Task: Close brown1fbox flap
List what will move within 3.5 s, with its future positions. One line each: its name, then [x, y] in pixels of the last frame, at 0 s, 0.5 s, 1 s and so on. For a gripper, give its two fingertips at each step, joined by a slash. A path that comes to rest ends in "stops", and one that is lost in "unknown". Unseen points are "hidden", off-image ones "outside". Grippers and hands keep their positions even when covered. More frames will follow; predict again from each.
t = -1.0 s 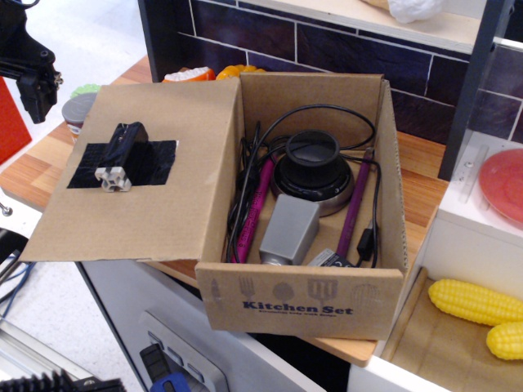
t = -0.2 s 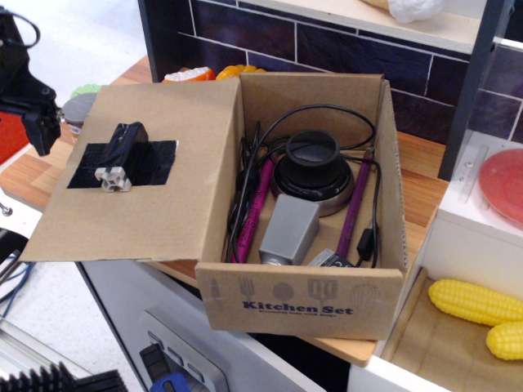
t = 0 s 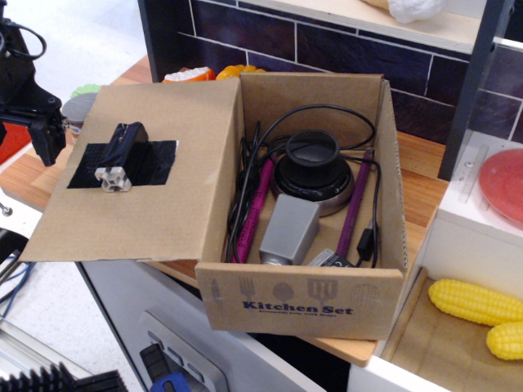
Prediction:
brown cardboard box flap: [139, 169] [140, 164] [141, 158] [138, 134] [155, 114] [227, 111] [317, 154] [317, 153]
black robot gripper: [0, 149]/[49, 164] [11, 149]/[58, 150] [23, 149]/[68, 136] [9, 79]/[65, 85] [32, 16]/[99, 36] outside [279, 38]/[364, 43] [270, 68]/[350, 59]

